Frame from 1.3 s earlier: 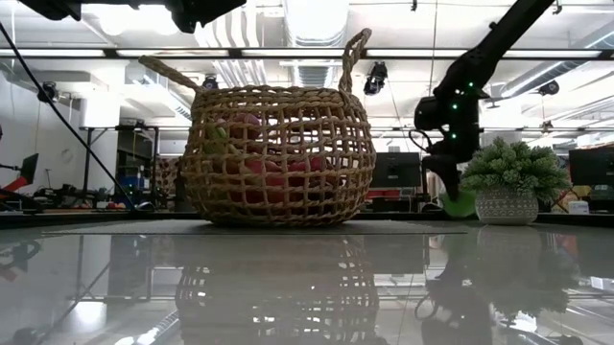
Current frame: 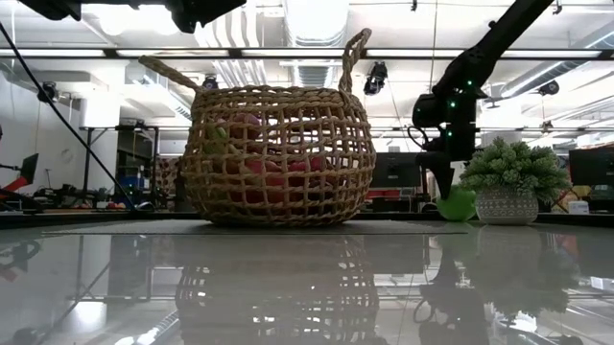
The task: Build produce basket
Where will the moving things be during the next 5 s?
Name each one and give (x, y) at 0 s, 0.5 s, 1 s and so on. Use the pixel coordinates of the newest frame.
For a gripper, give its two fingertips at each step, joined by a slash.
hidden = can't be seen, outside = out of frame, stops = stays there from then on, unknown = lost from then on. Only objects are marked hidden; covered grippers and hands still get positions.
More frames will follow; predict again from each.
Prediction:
green round fruit: (457, 203) (420, 141) (342, 24) (304, 21) hidden hidden hidden hidden hidden hidden hidden
robot's left gripper: outside outside outside outside outside outside (239, 3)/outside (187, 20)/(149, 17) (151, 30)/(144, 30) (128, 3)/(128, 3) (128, 31)/(128, 31)
robot's right gripper: (444, 198)/(467, 195) (413, 144)/(434, 146) outside/(353, 13) (298, 15)/(311, 35) (288, 73)/(306, 82) (289, 65)/(307, 73) outside/(313, 7) (411, 5)/(391, 25) (438, 38)/(431, 47) (459, 41)/(456, 45) (473, 43)/(470, 45)

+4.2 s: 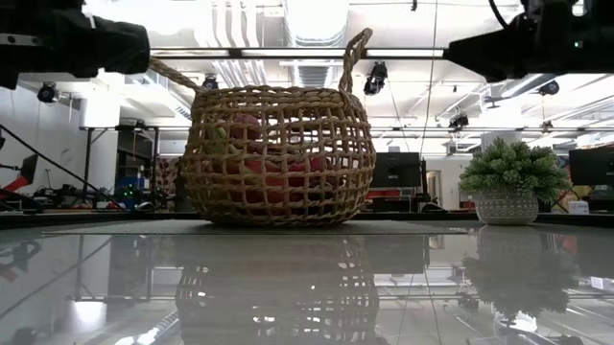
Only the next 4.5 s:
robot's left gripper: (138, 36)/(136, 36) (129, 18)/(129, 18) (129, 44)/(129, 44) (131, 62)/(131, 62) (134, 72)/(134, 72) (136, 83)/(136, 83) (137, 91)/(137, 91) stops
robot's right gripper: (447, 46)/(442, 53) (467, 39)/(464, 42) (479, 36)/(477, 37) (489, 27)/(486, 29) stops

